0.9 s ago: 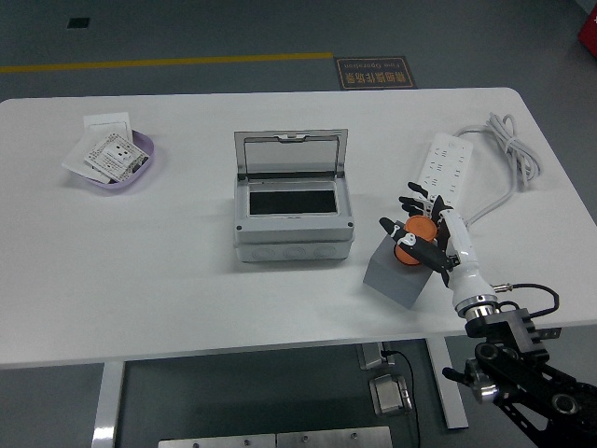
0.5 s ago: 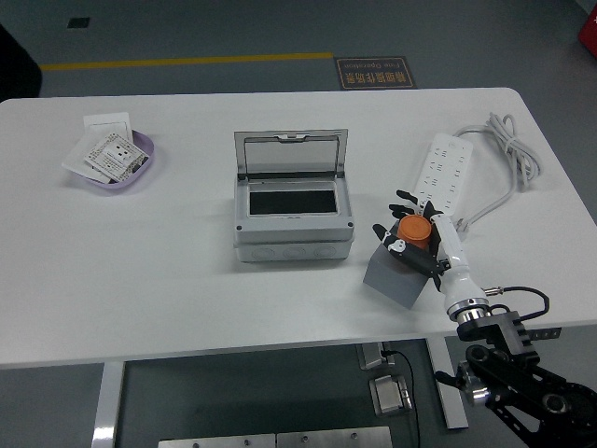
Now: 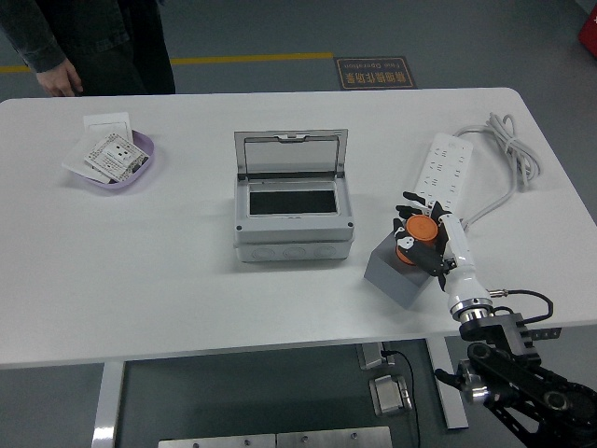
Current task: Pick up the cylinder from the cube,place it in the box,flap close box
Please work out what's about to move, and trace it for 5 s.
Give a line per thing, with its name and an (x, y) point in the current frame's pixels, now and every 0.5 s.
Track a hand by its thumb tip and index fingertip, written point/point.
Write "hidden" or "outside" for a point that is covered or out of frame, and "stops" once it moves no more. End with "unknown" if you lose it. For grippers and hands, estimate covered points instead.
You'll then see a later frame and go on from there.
orange cylinder: (416, 240) (415, 238) (419, 221) (397, 202) (340, 189) (296, 183) (295, 183) (297, 190) (298, 197) (298, 204) hidden
white and black robot hand: (396, 221)/(404, 194) (396, 227)/(392, 210) (400, 211)/(394, 196) (370, 190)/(363, 176) (312, 192)/(303, 174) (269, 191)/(258, 175) (266, 191)/(257, 179) (267, 197)/(259, 187) (259, 195)/(257, 179) (251, 200)/(261, 168) (245, 171)/(262, 135)
human hand on the left: (81, 91)/(73, 99) (163, 93)/(152, 102) (196, 89)/(189, 95) stops
human hand on the right: outside (325, 60)/(331, 70) (296, 122)/(293, 137) (282, 150)/(275, 167) stops

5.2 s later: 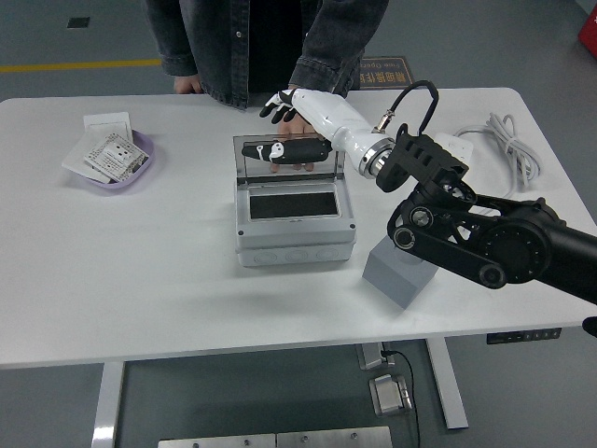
grey box with transparent flap: (294, 201) (294, 201) (294, 202) (294, 209) (295, 216) stops
white and black robot hand: (243, 151)/(261, 115) (237, 139)/(259, 110) (262, 149)/(284, 125) (263, 181)/(281, 151) (266, 200)/(285, 169) (297, 168)/(316, 139) (369, 126)/(386, 99) (507, 107)/(496, 110) (551, 106)/(530, 121) (540, 105)/(535, 108) (545, 103)/(551, 96)
human hand on the left: (200, 91)/(189, 99) (200, 91)/(189, 99) (200, 91)/(189, 99) (201, 90)/(192, 97) (199, 77)/(194, 83) (169, 47)/(166, 51) outside outside outside outside outside
human hand on the right: (283, 152)/(274, 171) (283, 152)/(274, 171) (282, 152)/(274, 171) (282, 151)/(274, 171) (284, 147)/(273, 171) (232, 134)/(228, 156) (30, 86)/(45, 97) outside outside outside outside

